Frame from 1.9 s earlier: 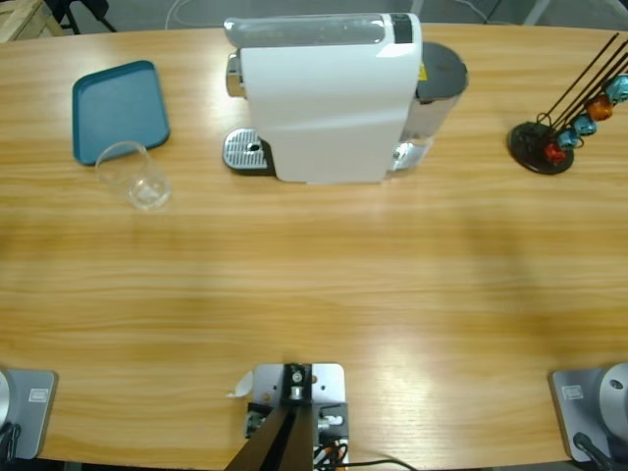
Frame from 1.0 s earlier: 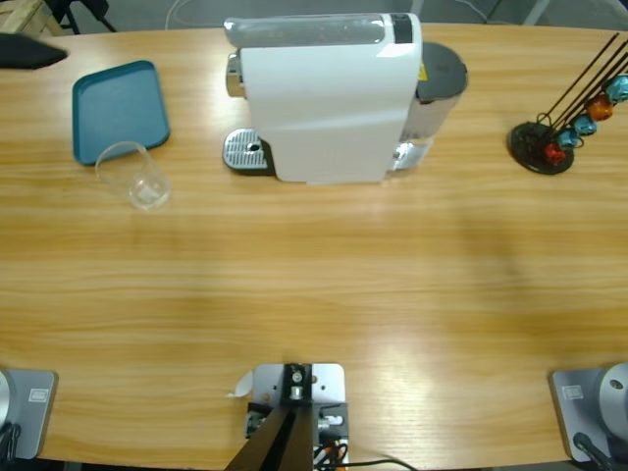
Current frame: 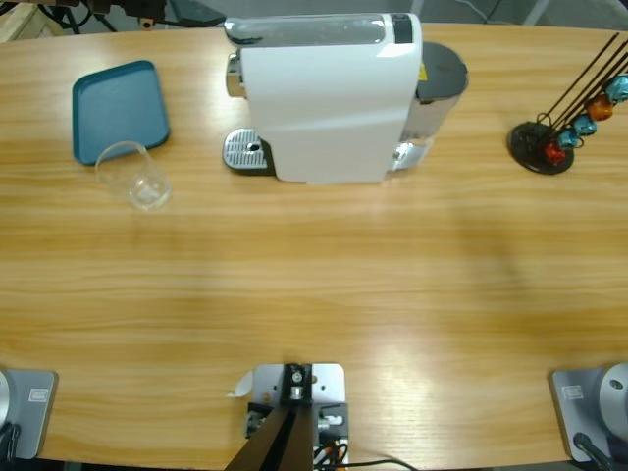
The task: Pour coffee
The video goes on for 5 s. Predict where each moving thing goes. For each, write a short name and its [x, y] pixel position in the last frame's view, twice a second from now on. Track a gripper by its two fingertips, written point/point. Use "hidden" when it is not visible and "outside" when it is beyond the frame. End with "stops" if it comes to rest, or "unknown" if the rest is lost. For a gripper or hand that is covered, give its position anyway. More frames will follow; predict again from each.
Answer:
silver coffee machine lid: [304, 30] [304, 30] [304, 30] [306, 28] [332, 22] [357, 15] [378, 10] stops
robot's left gripper: [205, 15]/outside [208, 50]/outside [225, 16]/[225, 16] [224, 19]/[224, 19] outside [109, 9]/[171, 70] outside/[31, 260] stops
robot's right gripper: outside outside outside outside outside outside outside [617, 99]/outside [622, 108]/outside outside [610, 95]/outside

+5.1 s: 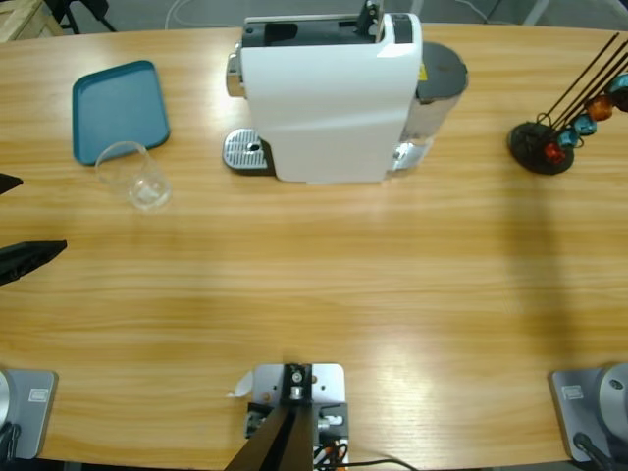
blue coffee capsule: [618, 88] [618, 88] [618, 88] [618, 88] [616, 85] [616, 86] hidden [587, 14] [477, 10] [340, 5] [260, 8]
robot's left gripper: outside/[29, 256] outside/[29, 256] outside/[29, 256] outside/[29, 256] outside/[30, 257] outside/[30, 258] outside/[28, 258] outside/[13, 260] outside outside outside
robot's right gripper: [610, 95]/outside [621, 96]/outside [616, 96]/outside outside outside outside outside outside outside outside outside

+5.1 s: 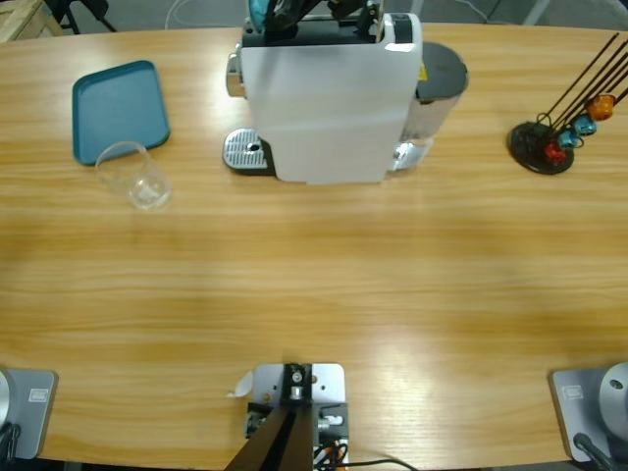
silver coffee machine lid: [378, 10] [378, 10] [378, 10] [378, 10] [378, 10] [377, 10] [377, 10] [377, 10] [367, 8] [339, 13] [311, 18]
robot's right gripper: outside [288, 1]/[288, 1] [280, 51]/outside outside outside outside outside outside outside outside outside

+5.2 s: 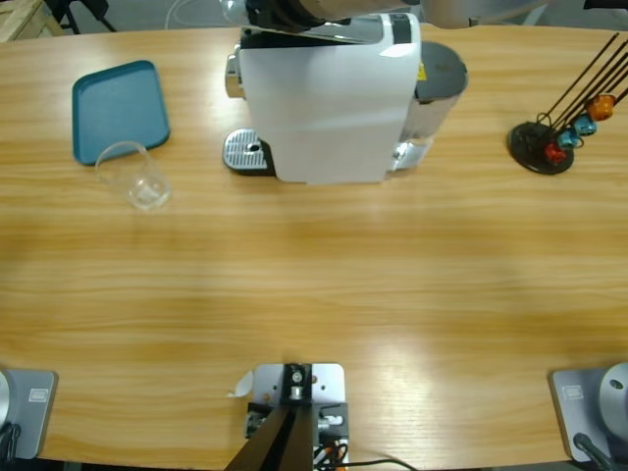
clear glass cup: [133, 176] [133, 176] [133, 176] [133, 176] [133, 176] [133, 176] [140, 165] [150, 146] [156, 135] stops
robot's left gripper: outside outside outside outside outside [33, 158]/[91, 179] [86, 165]/[140, 182] [111, 181]/[142, 190] [93, 167]/[146, 180] [88, 108]/[144, 120] [109, 112]/[161, 131]
robot's right gripper: [253, 3]/[253, 3] [257, 30]/[257, 30] outside [463, 148]/[527, 61] [582, 253]/outside [582, 250]/outside [583, 248]/outside [581, 247]/outside [581, 244]/outside stops

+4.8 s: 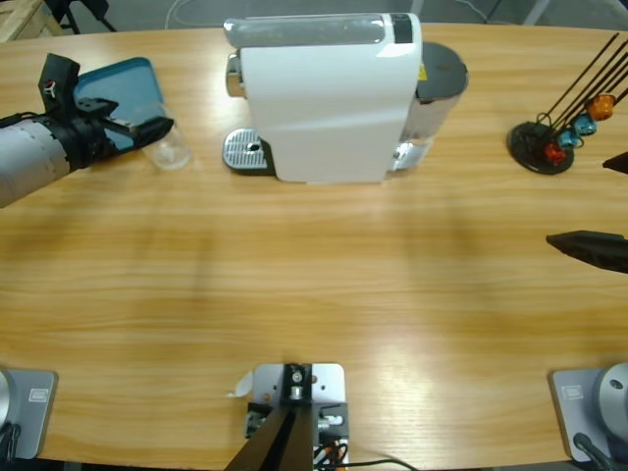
clear glass cup: [158, 135] [158, 135] [158, 135] [156, 135] [167, 130] [195, 122] [213, 122] [222, 125] [230, 128] [234, 130] [234, 132]
robot's left gripper: [107, 109]/[160, 127] [111, 112]/[163, 130] [133, 119]/[158, 127] [149, 128]/[149, 128] [159, 137]/[159, 137] [186, 111]/[186, 111] [208, 105]/[208, 105] [224, 106]/[226, 110] [211, 88]/[239, 127] [160, 103]/[191, 147] outside/[37, 190]
robot's right gripper: [581, 242]/outside [578, 240]/outside [578, 239]/outside [579, 238]/outside [579, 238]/outside [579, 238]/outside [579, 237]/outside [580, 236]/outside [580, 235]/outside [588, 219]/outside outside

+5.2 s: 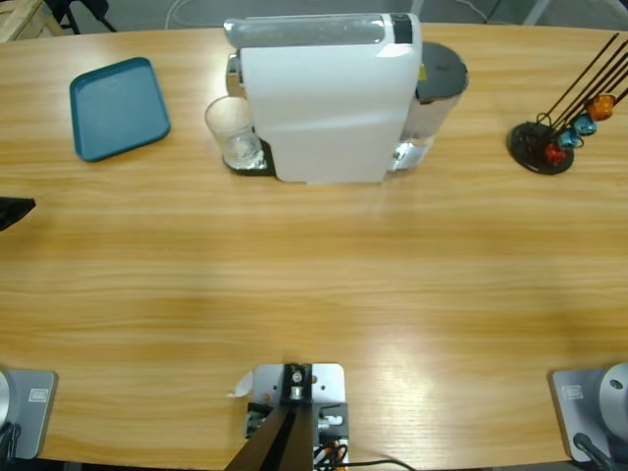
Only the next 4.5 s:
robot's left gripper: outside outside outside outside/[10, 227] outside/[12, 224] outside/[13, 223] outside/[19, 223] outside/[20, 223] outside/[21, 223] outside/[35, 216]

